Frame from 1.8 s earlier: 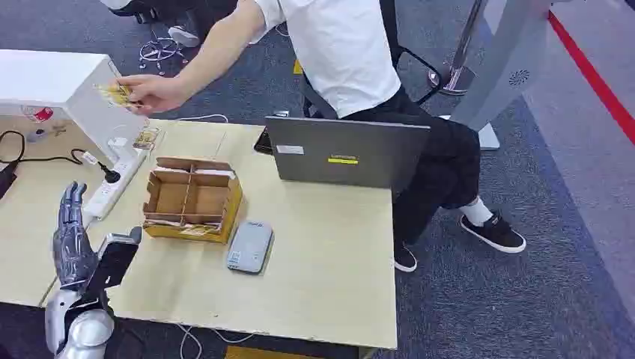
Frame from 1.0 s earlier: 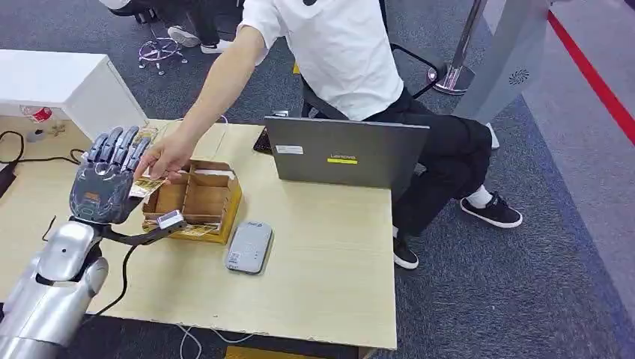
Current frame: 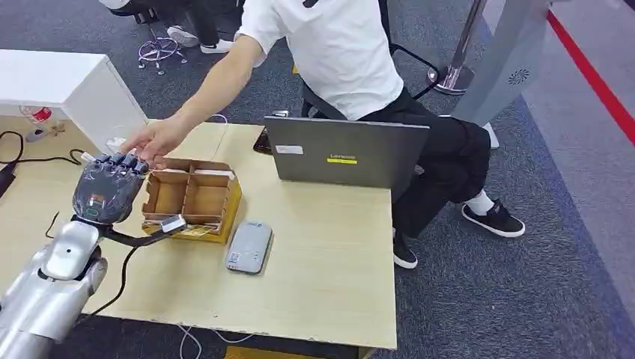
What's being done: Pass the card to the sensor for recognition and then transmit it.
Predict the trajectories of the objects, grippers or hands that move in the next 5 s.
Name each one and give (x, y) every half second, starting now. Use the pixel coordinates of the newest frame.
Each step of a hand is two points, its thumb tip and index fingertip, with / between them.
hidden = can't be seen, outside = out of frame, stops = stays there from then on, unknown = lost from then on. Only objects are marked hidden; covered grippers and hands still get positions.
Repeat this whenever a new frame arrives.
yellow card: hidden (236, 215) hidden hidden hidden (268, 235) (216, 197) (162, 159) (171, 157) (205, 156) (240, 155)
robot hand: (141, 181)/(145, 170) (238, 220)/(241, 211) (261, 239)/(265, 230) (274, 251)/(278, 242) (272, 249)/(276, 240) (269, 242)/(273, 233) (219, 204)/(222, 194) (167, 166)/(169, 155) (168, 170)/(170, 156) (188, 209)/(191, 180) (209, 247)/(213, 204)
human hand on the left: (142, 159)/(121, 150) (265, 118)/(244, 148) (259, 122)/(243, 150) (260, 123)/(244, 152) (264, 127)/(245, 152) (263, 131)/(248, 146) (239, 124)/(225, 139) (200, 127)/(189, 137) (170, 151)/(162, 148) (207, 145)/(199, 147) (244, 139)/(236, 147)

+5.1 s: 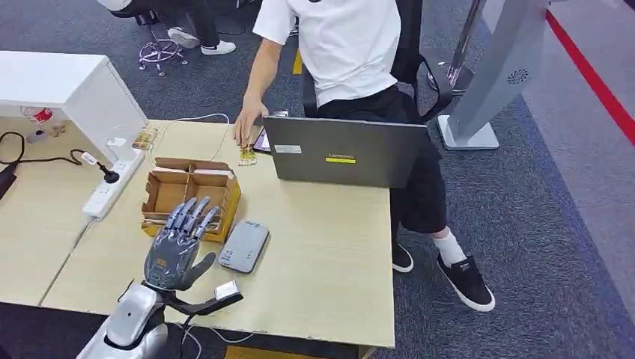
yellow card: (199, 230) (199, 230) hidden hidden hidden (180, 240) hidden hidden (180, 240) stops
robot hand: (213, 255)/(217, 208) (202, 248)/(203, 202) (198, 240)/(200, 207) (194, 232)/(197, 211) (189, 224)/(193, 215) (169, 179)/(171, 163) (205, 204)/(200, 164) (209, 243)/(216, 198) (193, 256)/(206, 211) (183, 259)/(195, 212) (180, 256)/(189, 210)
human hand on the left: (251, 138)/(243, 147) (253, 134)/(242, 148) (251, 136)/(241, 148) (250, 137)/(240, 149) (248, 139)/(239, 150) (248, 139)/(238, 150) (225, 147)/(208, 154) (204, 150)/(191, 161) (195, 142)/(177, 150) (259, 123)/(246, 135) (232, 114)/(222, 128)
human hand on the right: outside outside outside outside (443, 204)/(456, 208) (455, 224)/(470, 224) (465, 225)/(475, 228) (466, 223)/(475, 225) (463, 231)/(471, 236) (475, 196)/(490, 203) (489, 155)/(500, 158)

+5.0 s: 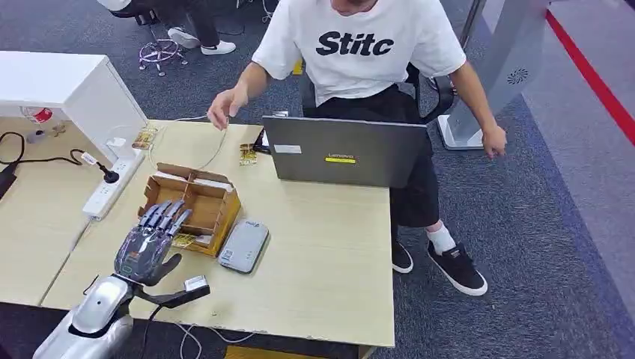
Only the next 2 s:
yellow card: (180, 240) (177, 233) (168, 203) (157, 154) (196, 127)
robot hand: (180, 256)/(189, 210) (176, 240)/(182, 219) (166, 199)/(169, 188) (149, 148)/(152, 136) (151, 157)/(141, 107)
human hand on the left: (232, 114)/(222, 128) (212, 153)/(195, 168) (204, 168)/(187, 183) (166, 154)/(151, 156) (207, 132)/(188, 145)
human hand on the right: (489, 155)/(500, 158) (473, 139)/(478, 144) (464, 133)/(469, 139) (461, 133)/(468, 139) (459, 135)/(466, 141)

